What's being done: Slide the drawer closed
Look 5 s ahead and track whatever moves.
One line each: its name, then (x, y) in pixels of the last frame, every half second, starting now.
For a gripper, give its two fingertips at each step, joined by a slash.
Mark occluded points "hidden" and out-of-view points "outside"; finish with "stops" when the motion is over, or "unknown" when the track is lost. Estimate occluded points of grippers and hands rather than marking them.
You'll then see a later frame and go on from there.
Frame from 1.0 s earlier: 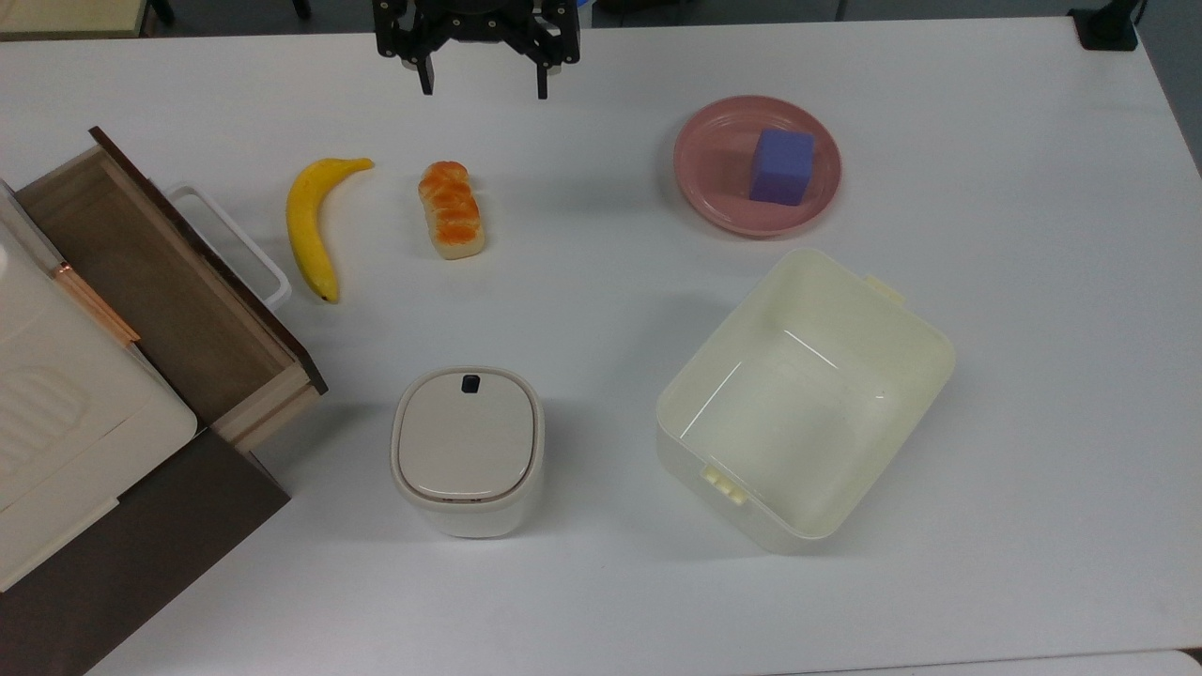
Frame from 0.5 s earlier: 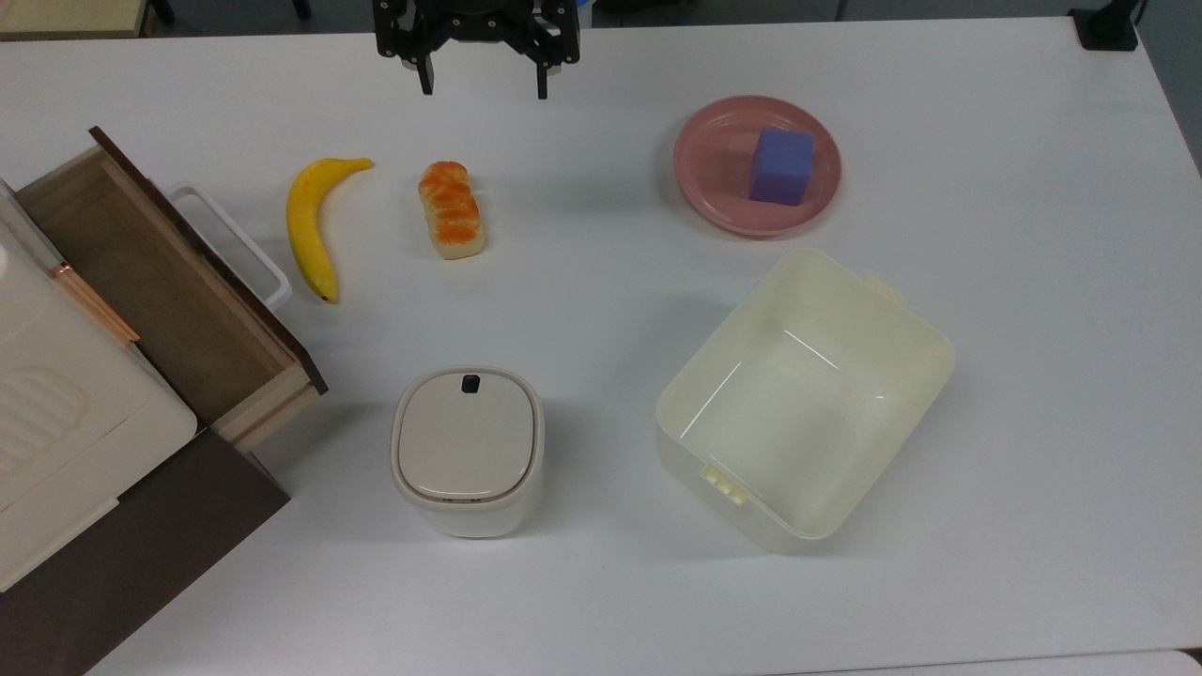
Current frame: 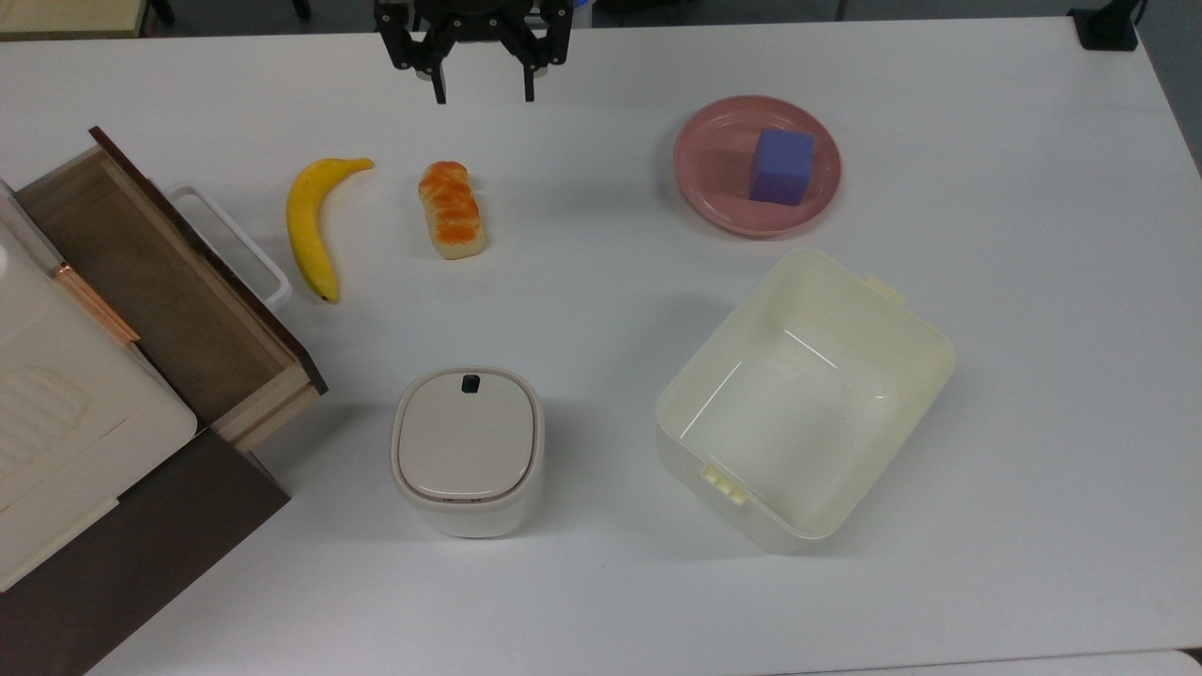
wooden drawer with white handle: (154, 299) (154, 299) (154, 299) (154, 299) (154, 299) (147, 301) (101, 331) (70, 354) stops
gripper: (445, 96)/(526, 94) (485, 101)/(487, 101) (473, 106)/(474, 106) (406, 151)/(406, 152) (342, 232)/(343, 232) (270, 254)/(271, 254) (210, 272)/(211, 273) (162, 298)/(163, 298) (218, 319)/(219, 319) (395, 249)/(395, 249) (435, 129)/(452, 131)

